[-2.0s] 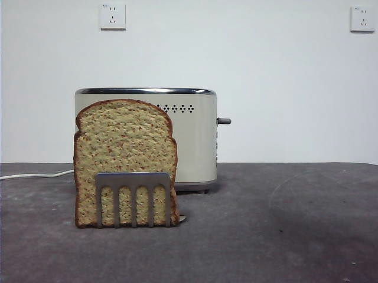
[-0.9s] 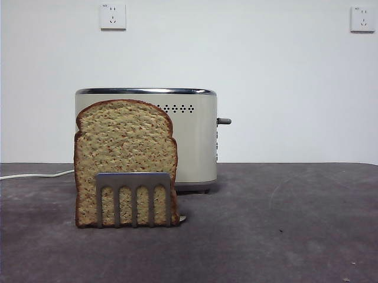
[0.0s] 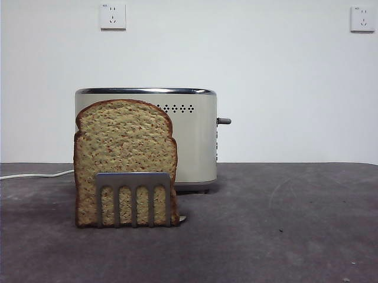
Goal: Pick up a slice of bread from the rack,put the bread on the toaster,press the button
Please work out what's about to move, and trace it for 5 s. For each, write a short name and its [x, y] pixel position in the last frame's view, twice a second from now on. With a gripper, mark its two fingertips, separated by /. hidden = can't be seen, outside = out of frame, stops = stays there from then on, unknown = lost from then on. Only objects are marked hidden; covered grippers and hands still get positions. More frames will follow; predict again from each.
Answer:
slice of bread: [126, 164] [126, 164] [126, 164] [127, 148] [135, 70] [138, 14] [136, 54] [139, 78] [138, 100] stops
left gripper: outside [122, 52]/[121, 47] [125, 128]/[133, 120] [131, 109]/[133, 105] [135, 52]/[136, 49] outside [135, 28]/[136, 26] [138, 46]/[139, 45] [133, 42]/[136, 41] outside outside
right gripper: outside outside outside outside outside outside outside outside [334, 14]/[332, 11] [259, 57]/[258, 54] [228, 97]/[227, 95]

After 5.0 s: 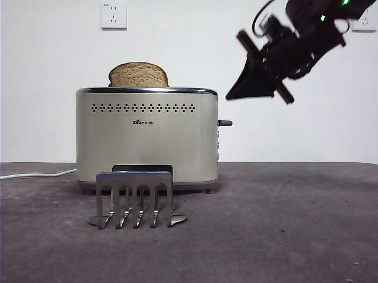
slice of bread: [138, 102] [138, 109] [139, 121] [139, 125] [139, 120] [138, 100] stops
gray toaster lever: [224, 123] [224, 131] [224, 144] [224, 149] [224, 144] [224, 121] stops
right gripper: [227, 99]/[226, 97] [227, 123]/[225, 120] [223, 139]/[222, 137] [222, 145]/[221, 143] [225, 129]/[224, 126] [237, 63]/[236, 61] outside outside outside outside outside

